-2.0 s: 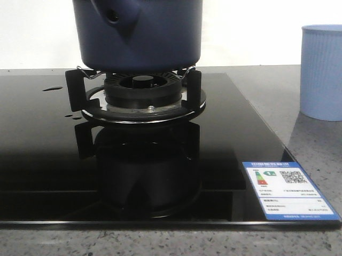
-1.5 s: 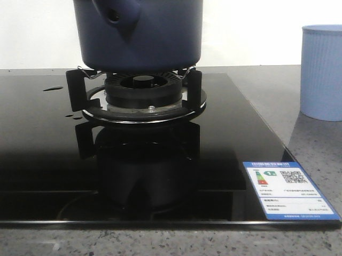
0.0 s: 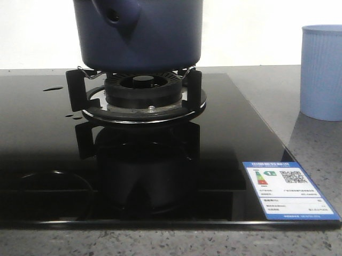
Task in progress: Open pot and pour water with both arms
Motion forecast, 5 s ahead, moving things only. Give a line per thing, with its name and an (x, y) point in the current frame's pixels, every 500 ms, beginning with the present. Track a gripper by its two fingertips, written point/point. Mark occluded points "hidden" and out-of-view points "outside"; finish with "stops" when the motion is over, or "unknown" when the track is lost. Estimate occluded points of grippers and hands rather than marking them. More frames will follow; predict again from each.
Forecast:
light blue ribbed cup: (326, 73) (326, 73) (326, 73) (326, 73) (326, 73) (326, 73) (326, 73) (326, 73) (326, 73) (324, 72) (316, 70)
right gripper: outside outside outside outside outside outside outside outside (331, 91)/(340, 79) (319, 78)/(332, 70) (307, 69)/(324, 63)

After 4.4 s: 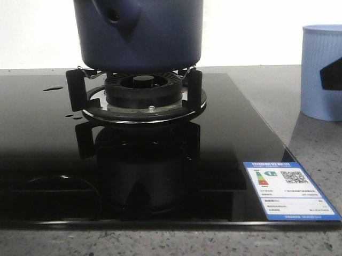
light blue ribbed cup: (326, 73) (317, 70) (315, 70) stops
right gripper: (322, 79)/(335, 71) (307, 70)/(324, 64) (309, 66)/(325, 60) (311, 61)/(327, 56) (309, 58)/(325, 54) (306, 56)/(323, 53) (315, 37)/(330, 39) (324, 18)/(338, 26) outside outside outside

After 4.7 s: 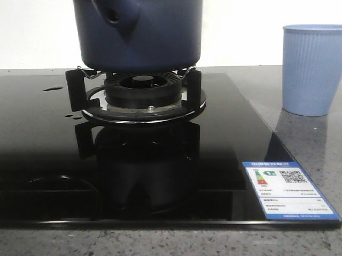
right gripper: outside outside outside outside outside (305, 68)/(322, 62) (299, 72)/(317, 64) (295, 63)/(314, 57) (280, 64)/(304, 57) (274, 68)/(299, 61) (276, 60)/(298, 55)

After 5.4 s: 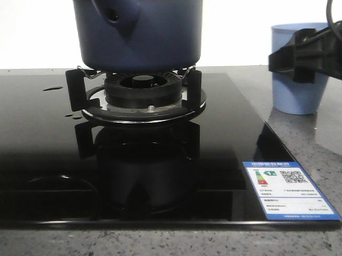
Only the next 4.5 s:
light blue ribbed cup: (300, 68) (287, 17) (286, 4) hidden hidden (208, 1) hidden hidden hidden hidden
dark blue pot with handle: (139, 33) (139, 33) (139, 33) (139, 33) (139, 33) (133, 33) (127, 32) stops
right gripper: (270, 63)/(291, 57) (256, 7)/(281, 4) outside outside outside outside outside outside outside outside

